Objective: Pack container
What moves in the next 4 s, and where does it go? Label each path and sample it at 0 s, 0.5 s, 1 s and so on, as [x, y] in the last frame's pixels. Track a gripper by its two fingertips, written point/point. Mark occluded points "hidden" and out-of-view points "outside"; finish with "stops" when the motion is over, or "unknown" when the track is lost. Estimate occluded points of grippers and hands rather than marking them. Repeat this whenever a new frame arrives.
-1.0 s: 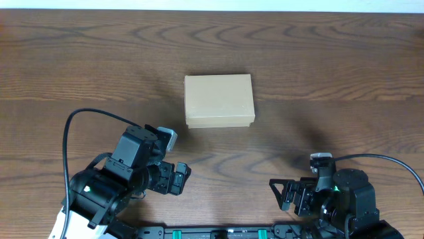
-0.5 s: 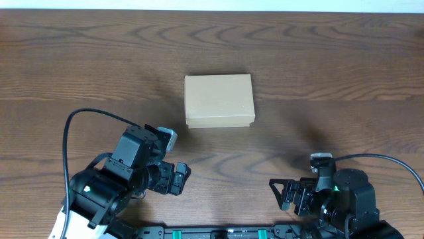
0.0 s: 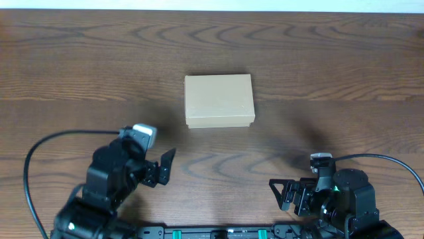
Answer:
robot's left gripper: [141, 138]/[174, 149] [142, 149]/[171, 160] [144, 146]/[173, 158] stops
robot's right gripper: [271, 182]/[299, 182] [271, 182]/[299, 182] [271, 182]/[299, 182] [271, 182]/[299, 182] [272, 181]/[300, 180] [268, 169]/[298, 154] [262, 175]/[290, 160] stops

